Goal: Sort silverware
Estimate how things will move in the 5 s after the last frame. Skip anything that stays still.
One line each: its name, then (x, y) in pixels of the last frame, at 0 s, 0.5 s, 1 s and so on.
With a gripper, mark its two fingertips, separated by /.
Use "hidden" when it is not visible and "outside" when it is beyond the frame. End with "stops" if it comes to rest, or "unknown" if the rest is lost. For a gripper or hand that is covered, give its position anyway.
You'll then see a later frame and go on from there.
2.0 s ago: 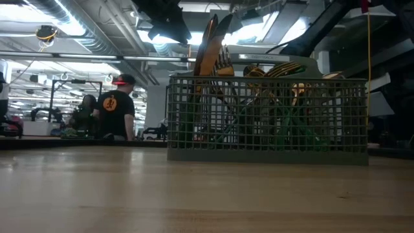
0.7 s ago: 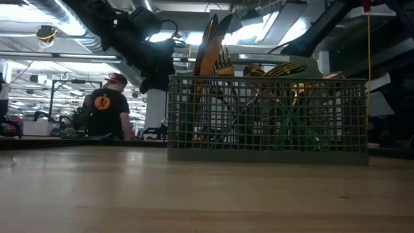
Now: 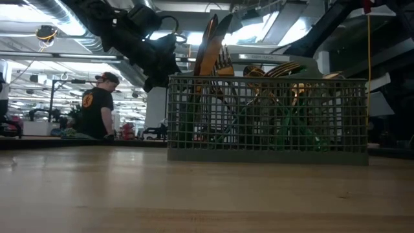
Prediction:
robot's left gripper: (185, 89)/(188, 85) (184, 90)/(187, 85) (184, 90)/(187, 85) (184, 90)/(187, 85) (184, 90)/(187, 85) (184, 90)/(187, 85) (189, 83)/(192, 79) (195, 72)/(197, 67) (195, 70)/(199, 64) (209, 88)/(212, 81) (215, 84)/(218, 77)
robot's right gripper: (300, 151)/(301, 150) (302, 149)/(303, 149) (304, 156)/(305, 155) (302, 156)/(303, 156) (301, 153)/(301, 153) (287, 144)/(288, 144) (267, 125)/(268, 125) (255, 105)/(256, 105) (251, 97)/(251, 97) (245, 94)/(246, 95) (237, 91)/(238, 92)

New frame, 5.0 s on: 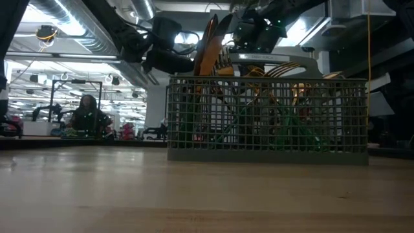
robot's left gripper: (215, 84)/(218, 77) (216, 83)/(218, 79) (217, 81)/(217, 80) (208, 81)/(209, 80) (185, 43)/(186, 42) (160, 16)/(160, 15) (162, 23)/(162, 23) (170, 6)/(170, 5) outside outside outside
robot's right gripper: (237, 91)/(238, 92) (235, 90)/(235, 91) (235, 90)/(236, 91) (235, 86)/(238, 88) (229, 29)/(233, 34) (247, 40)/(251, 44) (236, 37)/(239, 46) (229, 9)/(229, 20) outside/(223, 3) outside outside

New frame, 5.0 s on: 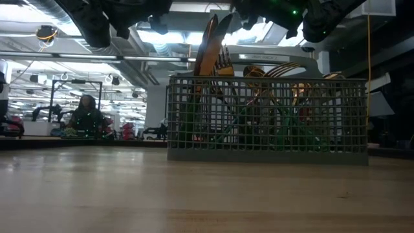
robot's left gripper: outside outside outside (168, 5)/outside (157, 25)/(155, 14) (160, 27)/(157, 16) (161, 24)/(158, 13) (159, 20)/(156, 9) (150, 5)/outside (122, 11)/(120, 0) (130, 48)/(130, 40)
robot's right gripper: outside outside outside outside outside (230, 2)/(230, 3) (229, 15)/(229, 16) (224, 26)/(224, 28) (222, 4)/(223, 11) outside outside

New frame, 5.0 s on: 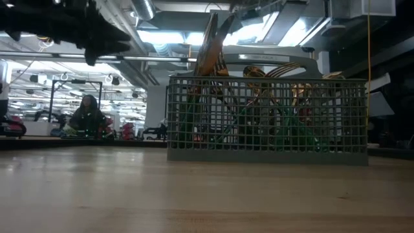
gold knife with green handle: (203, 80) (203, 80) (203, 80) (203, 80) (203, 80) (203, 80) (202, 79) (197, 78) (193, 76) stops
robot's left gripper: (130, 48)/(130, 40) (129, 53)/(128, 43) (124, 87)/(125, 79) (124, 89)/(125, 80) (123, 90)/(124, 81) (115, 69)/(114, 59) stops
robot's right gripper: outside (302, 4)/(303, 9) (321, 33)/(322, 40) (324, 53)/(324, 59) (322, 83)/(323, 89) (322, 87)/(323, 91) (323, 87)/(323, 90) (326, 80)/(323, 83) (343, 65)/(335, 68) (339, 54)/(331, 55) (327, 74)/(322, 75)

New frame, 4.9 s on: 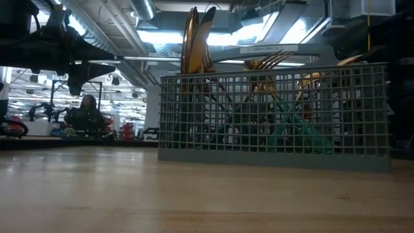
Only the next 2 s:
robot's right gripper: (331, 68)/(325, 69) (327, 76)/(322, 77) stops

